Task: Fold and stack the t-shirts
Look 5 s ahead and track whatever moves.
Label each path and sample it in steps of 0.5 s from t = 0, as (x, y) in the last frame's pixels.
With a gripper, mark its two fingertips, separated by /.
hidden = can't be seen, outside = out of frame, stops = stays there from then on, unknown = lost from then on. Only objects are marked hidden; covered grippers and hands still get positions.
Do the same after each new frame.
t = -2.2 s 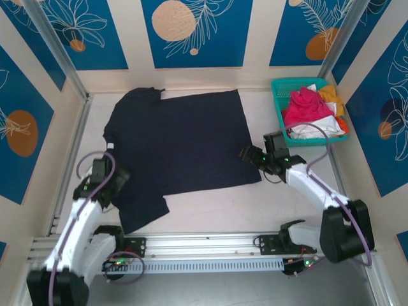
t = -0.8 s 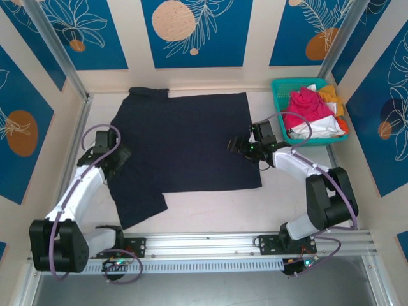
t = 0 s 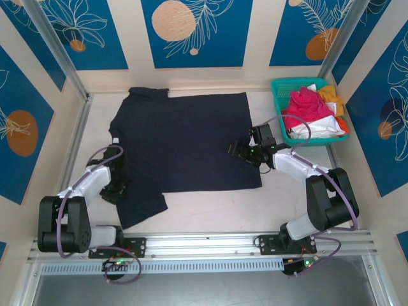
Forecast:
robot's left gripper: (115, 199)/(121, 189) (117, 198)/(119, 193) (118, 194)/(118, 194) (118, 196)/(118, 196) (119, 198)/(119, 198) (118, 198)/(118, 198) (118, 198)/(118, 198) (118, 198)/(118, 198) (118, 198)/(118, 198) (117, 198)/(117, 198) (111, 192)/(111, 192)
robot's right gripper: (232, 151)/(245, 157) (232, 153)/(244, 159) (247, 166)/(259, 173) (253, 180)/(261, 187) (256, 184)/(256, 184) (257, 187)/(262, 192) (256, 183)/(262, 189) (257, 183)/(260, 187) (255, 181)/(259, 185) (260, 184)/(261, 184) (264, 187)/(264, 187)

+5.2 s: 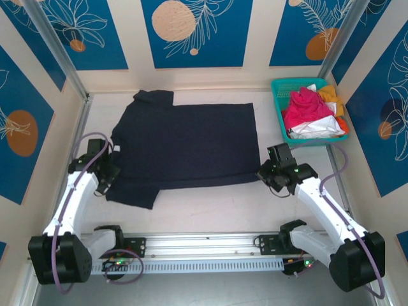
dark navy t-shirt: (179, 148) (181, 141) (182, 138) (182, 137) (182, 136) (182, 135) (182, 135) (182, 135) (183, 135) (183, 135) (183, 138)
robot's left gripper: (109, 181)/(109, 181) (110, 157)/(110, 157) (113, 147)/(113, 147) (115, 141)/(115, 141) (115, 139)/(115, 139) (116, 137)/(116, 137) (118, 138)/(118, 138) (120, 136)/(120, 136) (121, 134)/(121, 134) (121, 136)/(126, 133) (124, 140)/(140, 128)
robot's right gripper: (263, 175)/(263, 176) (262, 158)/(263, 159) (260, 151)/(260, 152) (258, 147)/(258, 147) (256, 142)/(257, 143) (256, 143)/(256, 143) (255, 144)/(255, 145) (255, 143)/(255, 144) (256, 143)/(256, 143) (251, 138)/(259, 146) (230, 139)/(242, 145)

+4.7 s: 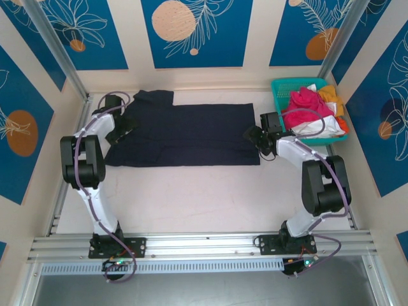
dark navy t-shirt: (183, 135) (184, 140) (184, 145) (185, 150) (185, 149) (184, 149) (185, 151) (186, 160) (186, 164) stops
robot's left gripper: (117, 140)/(133, 128) (129, 149)/(144, 137) (130, 164)/(145, 151) (128, 170)/(144, 157) (127, 169)/(143, 157) (127, 164)/(144, 151) (131, 154)/(147, 142) (132, 168)/(148, 155) (130, 134)/(139, 126) (131, 131)/(138, 125) (131, 130)/(138, 125)
robot's right gripper: (248, 136)/(260, 145) (226, 145)/(237, 150) (237, 159)/(247, 166) (237, 158)/(247, 164) (237, 143)/(247, 150) (233, 135)/(244, 142) (225, 144)/(236, 150) (234, 161)/(245, 167) (227, 141)/(238, 147) (227, 147)/(238, 153) (227, 148)/(238, 154)

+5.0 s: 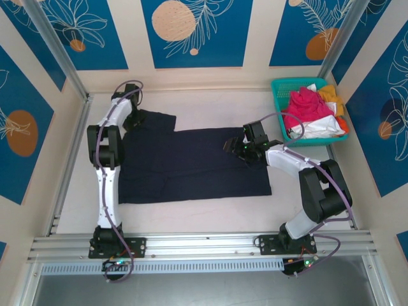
dark navy t-shirt: (186, 164) (186, 164) (186, 164) (186, 164) (186, 164) (186, 163) (187, 164) (188, 167) (187, 173) (187, 177) (188, 180)
robot's left gripper: (131, 130)/(138, 125) (134, 127)/(135, 127) (136, 128)/(136, 128) (136, 127)/(136, 127) (137, 129)/(137, 129) (137, 127)/(137, 127) (134, 122)/(134, 122) (131, 133)/(131, 133) (124, 143)/(124, 143) (120, 145)/(120, 145) (120, 160)/(120, 160)
robot's right gripper: (227, 148)/(238, 154) (227, 148)/(238, 154) (238, 140)/(248, 147) (252, 120)/(259, 124) (254, 126)/(258, 128) (256, 127)/(257, 127) (257, 124)/(258, 124) (261, 136)/(262, 136) (270, 153)/(270, 153) (272, 160)/(272, 160) (273, 164)/(273, 164)

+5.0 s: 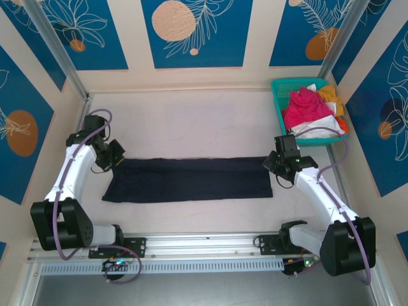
dark navy t-shirt: (188, 180) (188, 180) (188, 180) (188, 180) (188, 180) (188, 180) (188, 180) (188, 179) (188, 167) (192, 159) (194, 158)
robot's left gripper: (120, 160)/(120, 160) (120, 167)/(120, 167) (119, 168)/(119, 168) (120, 180)/(120, 180) (119, 188)/(123, 185) (121, 178)/(136, 165) (130, 182)/(141, 173) (130, 183)/(141, 173) (135, 151)/(146, 144) (146, 125)/(158, 120) (152, 109)/(169, 100)
robot's right gripper: (273, 164)/(273, 164) (272, 169)/(272, 169) (270, 169)/(271, 169) (270, 169)/(271, 169) (266, 175)/(273, 180) (244, 161)/(257, 165) (216, 177)/(223, 177) (213, 194)/(218, 193) (218, 181)/(226, 181) (234, 172)/(242, 174) (235, 171)/(242, 173)

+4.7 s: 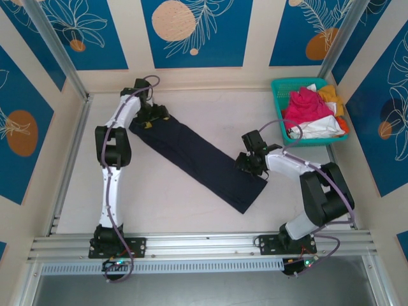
dark navy t-shirt: (196, 158) (192, 159) (189, 159) (189, 159) (197, 154) (210, 152) (223, 150) (219, 150) (212, 151) (205, 152) (203, 152)
robot's left gripper: (153, 125)/(167, 119) (145, 103)/(163, 94) (130, 159)/(150, 150) (127, 176)/(146, 166) (131, 176)/(151, 166) (148, 172)/(168, 166) (213, 166)/(222, 166) (220, 175)/(225, 175) (202, 180)/(206, 179) (196, 177)/(205, 176) (178, 151)/(197, 150)
robot's right gripper: (239, 166)/(246, 169) (227, 176)/(234, 176) (195, 137)/(207, 135) (158, 127)/(165, 127) (172, 118)/(179, 120) (211, 108)/(219, 112) (214, 109)/(222, 113) (217, 109)/(225, 113) (202, 112)/(210, 115) (196, 111)/(208, 115) (212, 118)/(228, 116)

